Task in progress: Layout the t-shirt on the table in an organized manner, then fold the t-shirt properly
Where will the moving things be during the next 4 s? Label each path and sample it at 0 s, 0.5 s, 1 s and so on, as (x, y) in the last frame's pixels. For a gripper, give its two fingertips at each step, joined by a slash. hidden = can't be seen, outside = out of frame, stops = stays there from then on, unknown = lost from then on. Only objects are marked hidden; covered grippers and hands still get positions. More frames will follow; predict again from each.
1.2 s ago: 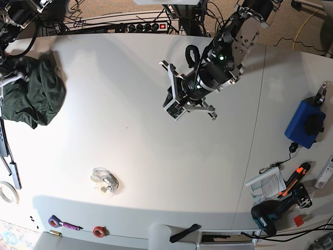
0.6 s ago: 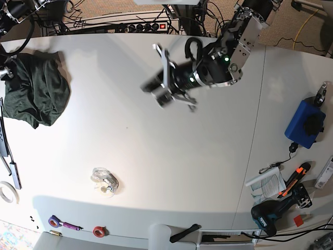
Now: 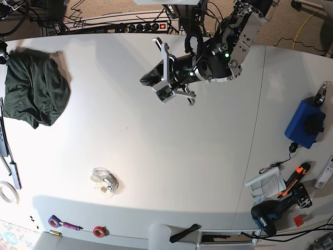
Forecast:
robot's left gripper: (136, 88)/(136, 88) (136, 85)/(136, 85) (137, 85)/(137, 84) (130, 91)/(130, 90) (177, 118)/(177, 118) (253, 46)/(253, 46) outside (229, 12)/(229, 11) (207, 26)/(207, 26)
robot's right gripper: outside (5, 82)/(5, 82) (2, 63)/(2, 63) outside outside (23, 47)/(23, 47) outside (89, 13)/(88, 13) (116, 25)/(116, 25)

